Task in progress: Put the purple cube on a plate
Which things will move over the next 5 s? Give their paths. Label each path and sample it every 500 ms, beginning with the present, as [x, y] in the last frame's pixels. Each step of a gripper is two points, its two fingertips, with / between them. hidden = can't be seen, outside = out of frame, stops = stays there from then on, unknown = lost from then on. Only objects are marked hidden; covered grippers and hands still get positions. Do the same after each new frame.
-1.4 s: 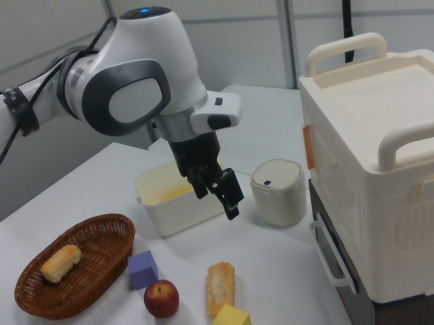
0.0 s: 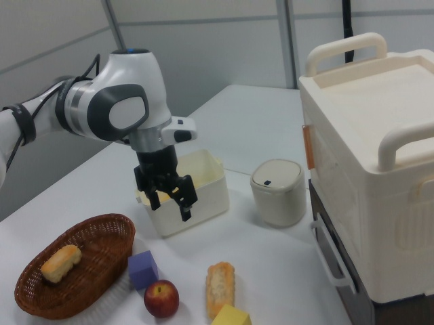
purple cube: [143, 270] [143, 270] [143, 270] [142, 270] [140, 269] [139, 268] [138, 267] [138, 269] [145, 269] [170, 267] [195, 264]
gripper: [186, 219]/[158, 209] [168, 239]/[148, 226] [165, 253]/[160, 234] [157, 275]/[154, 255] [149, 270]/[146, 250] [150, 263]/[146, 242] [148, 262]/[138, 245] [145, 275]/[129, 260] [145, 278]/[133, 267] [153, 255]/[143, 246] [197, 268]/[182, 258]

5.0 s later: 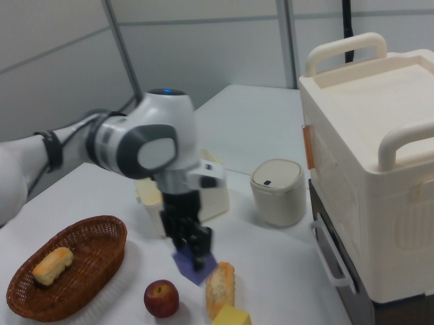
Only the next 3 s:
gripper: [199, 269]/[184, 259] outside outside outside outside [269, 289]/[237, 270] [188, 218]/[159, 209]

